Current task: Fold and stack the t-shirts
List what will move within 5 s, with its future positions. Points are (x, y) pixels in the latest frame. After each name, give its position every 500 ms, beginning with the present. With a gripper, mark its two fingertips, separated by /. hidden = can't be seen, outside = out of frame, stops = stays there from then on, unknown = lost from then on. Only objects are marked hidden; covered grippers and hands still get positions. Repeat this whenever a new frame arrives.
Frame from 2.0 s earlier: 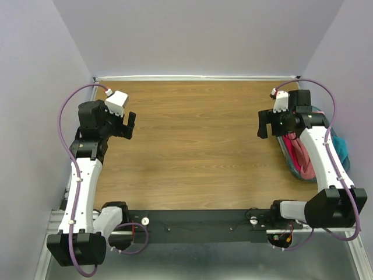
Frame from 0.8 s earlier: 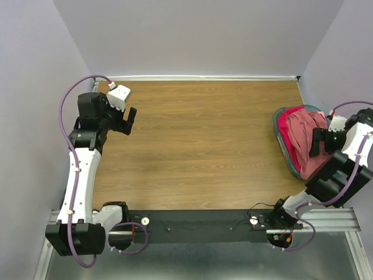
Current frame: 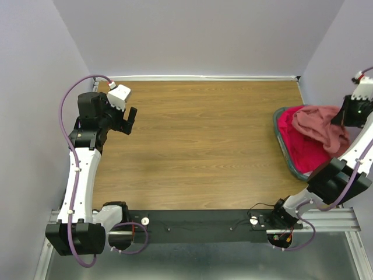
salmon pink t-shirt: (323, 127) (309, 92) (236, 99) (216, 125) (208, 132) (206, 134) (207, 132) (192, 133) (189, 135) (187, 138) (186, 138)
robot's left gripper: (114, 110)/(134, 120) (113, 103)/(133, 112) (113, 103)/(134, 111) (115, 109)/(135, 117) (149, 123)/(160, 137) (182, 144)/(189, 159) (171, 140)/(171, 140) (139, 116)/(139, 116) (125, 111)/(126, 112) (153, 123)/(160, 135) (190, 161)/(193, 173)
robot's right gripper: (333, 121)/(333, 121) (320, 64)/(320, 64) (228, 82)/(228, 82) (201, 116)/(212, 109) (225, 132)/(239, 127) (228, 147)/(242, 143) (238, 141)/(238, 141) (262, 115)/(262, 115) (259, 110)/(259, 110) (247, 118)/(260, 113) (240, 132)/(250, 128)

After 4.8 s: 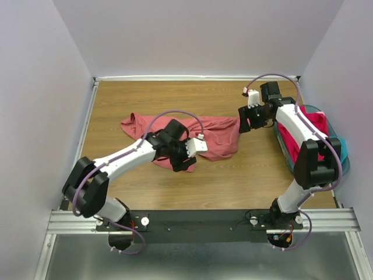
salmon pink t-shirt: (186, 138) (186, 138) (186, 135) (183, 133) (181, 131) (181, 131) (181, 131) (180, 132) (178, 134) stops
robot's left gripper: (184, 158)/(187, 169) (191, 166)/(193, 171) (175, 133)/(175, 133) (120, 111)/(120, 111) (117, 115)/(117, 115) (118, 116)/(118, 116) (118, 118)/(118, 118) (116, 111)/(116, 111) (117, 120)/(117, 120) stops
robot's right gripper: (240, 131)/(250, 128) (240, 133)/(250, 130) (240, 134)/(249, 130) (226, 148)/(234, 142) (230, 124)/(239, 121) (229, 107)/(237, 107) (231, 108)/(231, 108) (241, 102)/(241, 102) (237, 160)/(240, 156) (231, 157)/(236, 153) (228, 165)/(233, 160)

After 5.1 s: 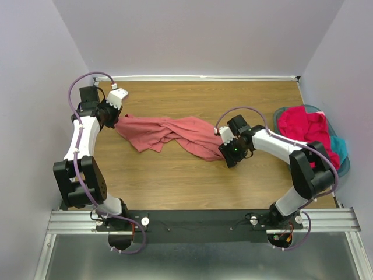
salmon pink t-shirt: (178, 135) (178, 135) (178, 133) (177, 125) (177, 118) (175, 107) (168, 83) (170, 61) (173, 39) (170, 43) (164, 74)
robot's left gripper: (117, 120)/(117, 120) (118, 121)/(118, 121) (118, 121)/(118, 121) (118, 121)/(118, 121) (116, 111)/(116, 111) (99, 51)/(99, 51) (53, 45)/(53, 45) (59, 36)/(59, 36) outside (79, 16)/(79, 16) (97, 63)/(97, 63)
robot's right gripper: (228, 166)/(233, 161) (228, 165)/(233, 161) (226, 163)/(230, 159) (228, 165)/(231, 162) (236, 155)/(236, 155) (265, 68)/(265, 68) (316, 35)/(316, 35) (294, 35)/(294, 35) (276, 4)/(276, 4) (263, 21)/(263, 21) (248, 60)/(248, 60)

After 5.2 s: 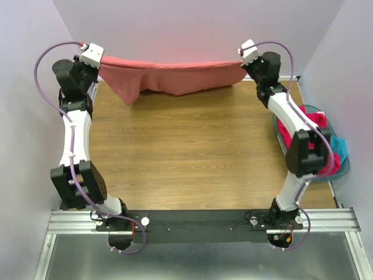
salmon pink t-shirt: (164, 78) (182, 101) (180, 118) (180, 121) stops
robot's left gripper: (93, 60)/(93, 60) (105, 120)/(105, 121) (109, 134)/(115, 149) (116, 132)/(121, 136) (139, 145)/(144, 153) (149, 156)/(149, 156) (165, 166)/(165, 173) (155, 146)/(156, 152) (153, 152)/(154, 156) (158, 162)/(158, 166) (165, 174)/(165, 179)
robot's right gripper: (253, 61)/(253, 61) (265, 107)/(265, 107) (254, 137)/(265, 121) (243, 137)/(250, 131) (242, 142)/(249, 137) (243, 142)/(250, 137) stops

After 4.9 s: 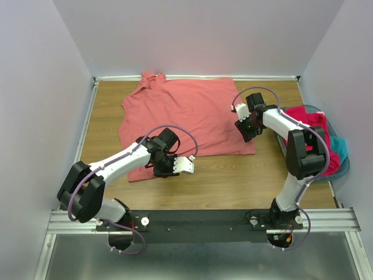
salmon pink t-shirt: (180, 123) (180, 123) (180, 123) (179, 124) (179, 124) (180, 126) (181, 133) (182, 136) (182, 143) stops
robot's left gripper: (166, 172)/(165, 177) (155, 158)/(155, 163) (151, 166)/(151, 170) (159, 182)/(157, 186) (133, 134)/(135, 137) (123, 152)/(124, 153) (122, 145)/(123, 147) (125, 149)/(127, 151) (124, 161)/(124, 162) (124, 136)/(126, 138) (126, 144)/(128, 146)
robot's right gripper: (245, 141)/(250, 137) (245, 141)/(251, 137) (246, 141)/(251, 137) (246, 142)/(251, 138) (246, 143)/(251, 139) (249, 148)/(254, 144) (250, 148)/(255, 144) (247, 147)/(252, 144) (251, 158)/(256, 154) (243, 127)/(249, 123) (241, 138)/(247, 135)

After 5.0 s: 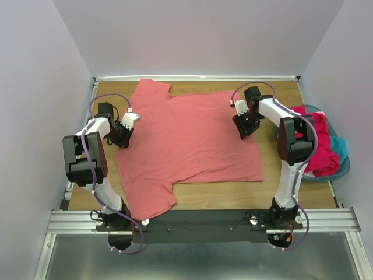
salmon pink t-shirt: (182, 143) (182, 149) stops
robot's left gripper: (126, 145)/(128, 146) (123, 155)/(126, 158) (122, 87)/(129, 91) (131, 91)/(138, 93) (135, 95)/(143, 97) (134, 97)/(143, 100) (134, 98)/(143, 100) (130, 98)/(139, 100) (129, 99)/(136, 101) (133, 99)/(136, 100) (135, 97)/(135, 97)
robot's right gripper: (241, 139)/(247, 135) (244, 147)/(251, 143) (242, 98)/(253, 94) (238, 102)/(248, 100) (236, 100)/(245, 98) (233, 99)/(239, 98) (235, 99)/(235, 99) stops

